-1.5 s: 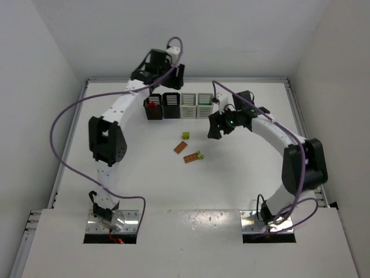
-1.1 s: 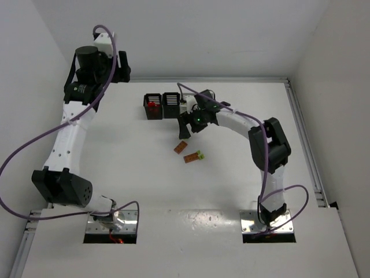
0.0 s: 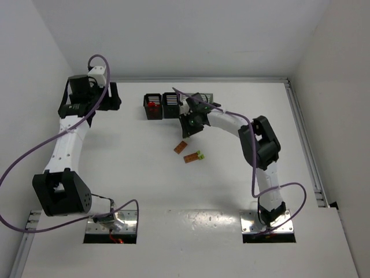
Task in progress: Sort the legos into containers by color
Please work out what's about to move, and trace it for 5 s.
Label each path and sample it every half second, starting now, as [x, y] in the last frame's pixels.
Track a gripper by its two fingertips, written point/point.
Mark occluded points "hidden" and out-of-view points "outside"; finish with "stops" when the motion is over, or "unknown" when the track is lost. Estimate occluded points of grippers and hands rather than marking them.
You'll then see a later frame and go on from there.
robot's left gripper: [106, 99]/[121, 101] [133, 128]/[144, 135] [151, 135]/[160, 146] [160, 142]/[168, 154] [189, 143]/[196, 153] [197, 148]/[201, 154] [197, 149]/[201, 154] [197, 151]/[200, 155] [198, 150]/[199, 152] [191, 90]/[193, 91] [190, 96]/[192, 97]
robot's right gripper: [184, 136]/[190, 134] [179, 96]/[185, 93] [185, 101]/[191, 99] [182, 95]/[195, 90] [223, 84]/[239, 81] [232, 90]/[248, 89] [233, 90]/[248, 89] [234, 91]/[248, 91] [233, 105]/[246, 104] [229, 138]/[238, 135] [222, 155]/[231, 151]

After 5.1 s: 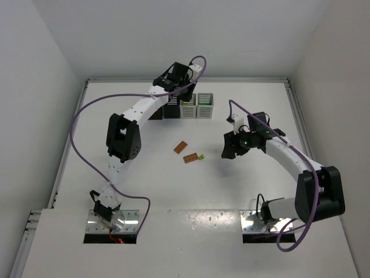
robot's left gripper: [189, 97]/[191, 98] [185, 93]/[193, 97] [141, 71]/[154, 75] [126, 82]/[139, 86] [117, 84]/[130, 87] [117, 87]/[130, 90] [120, 105]/[132, 108] [124, 116]/[136, 120] [138, 122]/[149, 128] [155, 130]/[164, 137] [192, 137]/[198, 145]
robot's right gripper: [222, 156]/[230, 151] [219, 156]/[227, 151] [209, 159]/[214, 147] [206, 157]/[204, 146] [203, 160]/[200, 152] [201, 159]/[200, 156] [186, 122]/[187, 119] [185, 96]/[186, 94] [185, 98]/[189, 95] [189, 95]/[193, 92] [235, 102]/[241, 100]

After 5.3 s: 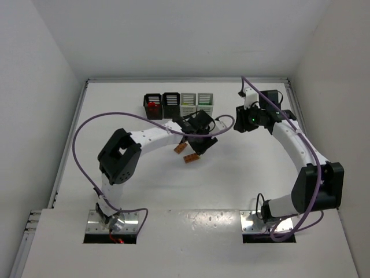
robot's left gripper: [199, 146]/[204, 153] [201, 151]/[205, 158] [200, 152]/[204, 159] [199, 151]/[202, 157] [199, 155]/[201, 159] [200, 153]/[201, 155] [196, 92]/[198, 94] [196, 96]/[197, 98] [185, 92]/[191, 96] [180, 89]/[189, 93] [119, 67]/[139, 71]
robot's right gripper: [235, 127]/[240, 125] [235, 125]/[240, 123] [234, 125]/[240, 123] [235, 125]/[240, 123] [234, 125]/[240, 124] [234, 125]/[239, 124] [233, 124]/[238, 123] [231, 126]/[236, 124] [230, 127]/[235, 125] [221, 134]/[225, 131] [195, 161]/[197, 151]

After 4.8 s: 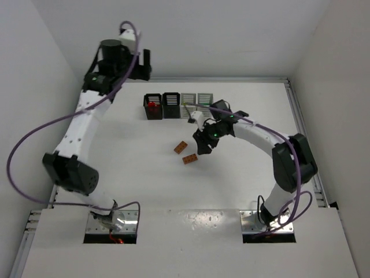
brown flat lego plate: [190, 159] [190, 159] [190, 159] hidden [190, 160] hidden [172, 89] hidden hidden hidden hidden
robot's left gripper: [134, 64]/[153, 69] [116, 96]/[133, 98] [113, 100]/[129, 103] [112, 103]/[128, 105] [111, 104]/[127, 106] [108, 104]/[125, 105] [108, 106]/[125, 106] [107, 107]/[124, 108] [108, 107]/[125, 108] [131, 115]/[145, 119] [178, 127]/[188, 134]
robot's right gripper: [198, 153]/[202, 145] [194, 163]/[193, 151] [191, 164]/[188, 151] [188, 163]/[186, 156] [187, 163]/[185, 158] [165, 125]/[166, 119] [169, 85]/[174, 82] [167, 88]/[171, 86] [164, 90]/[172, 87] [175, 88]/[184, 85] [227, 112]/[241, 109]

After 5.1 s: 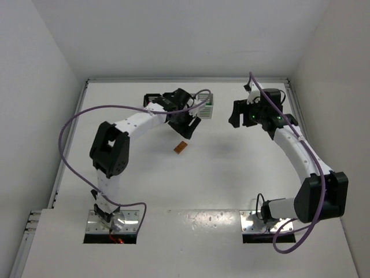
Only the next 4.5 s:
brown flat lego plate: [180, 147] [180, 147] [180, 147] [182, 145] [182, 119] [173, 87] [172, 89] hidden hidden hidden
robot's left gripper: [181, 130]/[190, 138] [179, 137]/[187, 146] [181, 141]/[189, 148] [185, 144]/[189, 147] [185, 98]/[190, 102] [171, 78]/[176, 80] [171, 81]/[177, 82] [171, 85]/[177, 86] [162, 84]/[179, 89] [127, 104]/[146, 109]
robot's right gripper: [230, 119]/[245, 116] [235, 120]/[250, 117] [236, 120]/[251, 117] [236, 121]/[251, 119] [235, 122]/[249, 120] [234, 124]/[248, 122] [233, 126]/[247, 124] [233, 126]/[247, 124] [233, 126]/[247, 124] [234, 134]/[250, 131]

